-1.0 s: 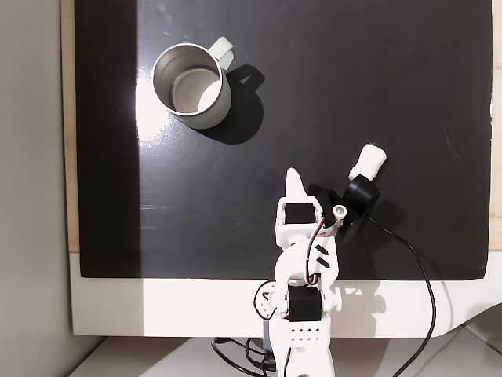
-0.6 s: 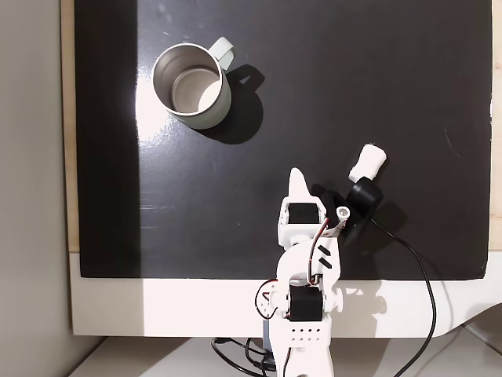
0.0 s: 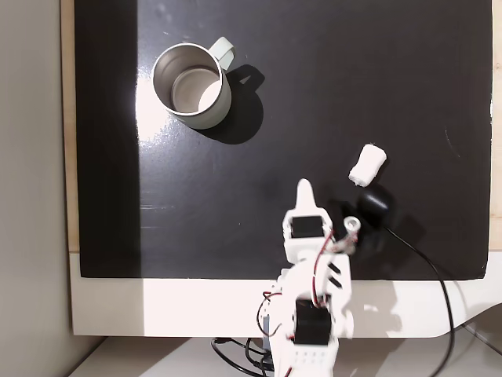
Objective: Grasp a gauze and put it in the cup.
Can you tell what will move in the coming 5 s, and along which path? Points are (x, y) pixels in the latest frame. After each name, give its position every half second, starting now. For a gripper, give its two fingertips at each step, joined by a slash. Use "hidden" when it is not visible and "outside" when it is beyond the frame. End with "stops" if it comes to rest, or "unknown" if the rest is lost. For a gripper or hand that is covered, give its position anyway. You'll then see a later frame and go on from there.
gripper: (307, 182)/(307, 182) (377, 178)/(376, 170) (400, 181)/(377, 150) (386, 184)/(361, 157) (376, 185)/(354, 162) (370, 185)/(357, 172) (366, 185)/(363, 181) (343, 129)/(340, 124) (249, 84)/(245, 78) (172, 90)/(168, 85) (165, 97)/(142, 70)

